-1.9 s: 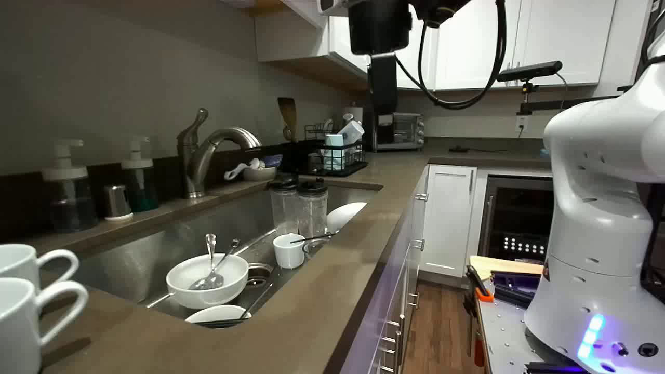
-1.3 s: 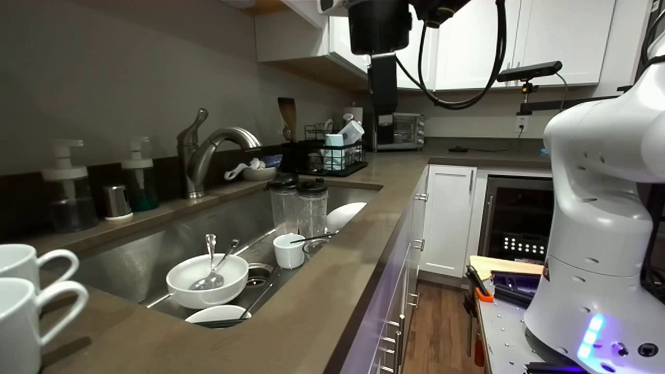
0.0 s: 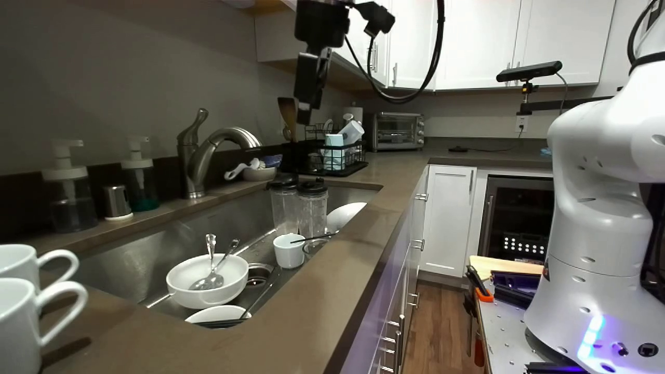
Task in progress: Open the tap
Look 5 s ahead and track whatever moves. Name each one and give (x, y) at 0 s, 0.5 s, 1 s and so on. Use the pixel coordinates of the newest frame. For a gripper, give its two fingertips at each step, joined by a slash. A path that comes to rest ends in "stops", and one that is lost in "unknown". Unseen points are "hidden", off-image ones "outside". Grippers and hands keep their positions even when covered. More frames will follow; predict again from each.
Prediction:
gripper: (314, 109)/(304, 124) (304, 108)/(290, 123) (276, 89)/(259, 104) (254, 85)/(240, 91) (219, 105)/(211, 108) (217, 112)/(217, 112) (216, 116)/(215, 117) (212, 115)/(210, 116) stops

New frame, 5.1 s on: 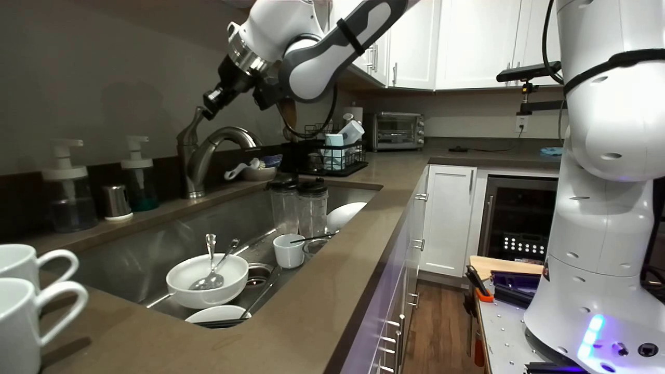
gripper: (208, 117)/(207, 117) (195, 89)/(194, 90) (200, 89)/(199, 90) (206, 105)/(205, 106) (207, 108)/(206, 109) (213, 123)/(212, 124) (211, 116)/(210, 117) (206, 105)/(205, 105) (208, 108)/(207, 109) (208, 109)/(207, 110) (215, 119)/(214, 120)

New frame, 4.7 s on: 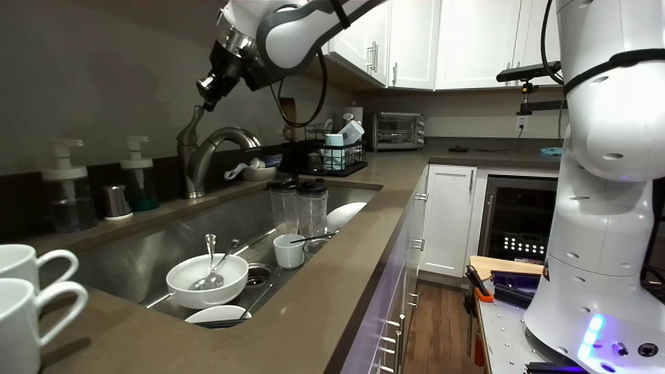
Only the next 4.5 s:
gripper: (208, 110)/(207, 110) (215, 124)/(214, 124) (207, 113)/(206, 113) (205, 110)/(204, 111) (198, 107)/(197, 108) (195, 109)/(194, 109) (209, 119)/(208, 120) (233, 115)/(232, 115) (244, 119)/(243, 119) (255, 115)/(254, 115)

